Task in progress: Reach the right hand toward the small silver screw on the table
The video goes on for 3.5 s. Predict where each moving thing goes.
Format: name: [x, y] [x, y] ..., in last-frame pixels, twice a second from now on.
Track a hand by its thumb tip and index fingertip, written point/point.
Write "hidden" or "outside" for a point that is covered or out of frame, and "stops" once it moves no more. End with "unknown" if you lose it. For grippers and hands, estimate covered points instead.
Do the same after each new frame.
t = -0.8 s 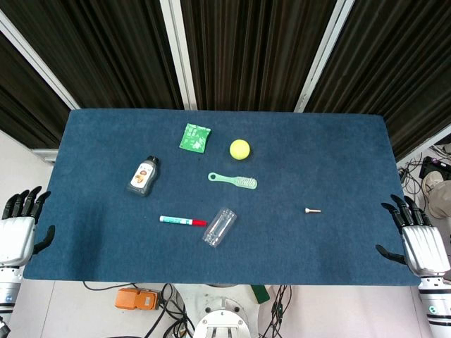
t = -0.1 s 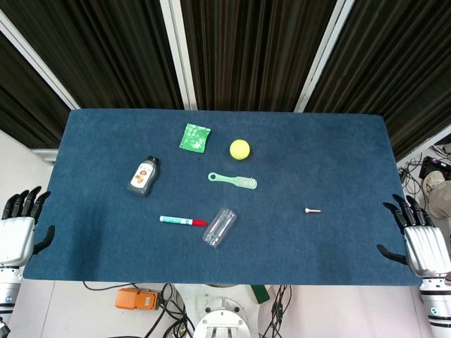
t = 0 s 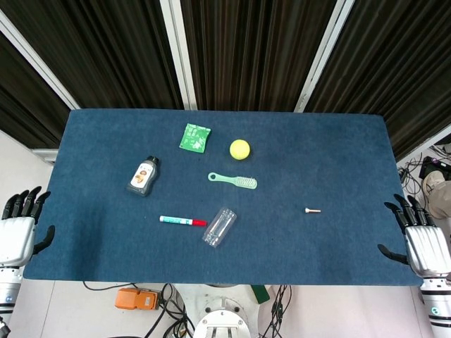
small silver screw: [313, 211] [313, 211] [313, 211] [313, 211] [313, 211] [313, 211] [307, 206] [302, 201]
left robot hand: [53, 226]/[49, 192] [50, 225]/[46, 192] [47, 225]/[42, 192] [45, 225]/[39, 192] stops
right robot hand: [378, 245]/[385, 203] [370, 238]/[371, 199] [354, 224]/[355, 197] [336, 213]/[337, 197] [318, 211]/[318, 201] [311, 212]/[313, 207] [305, 208]/[308, 204] [300, 204]/[302, 199]

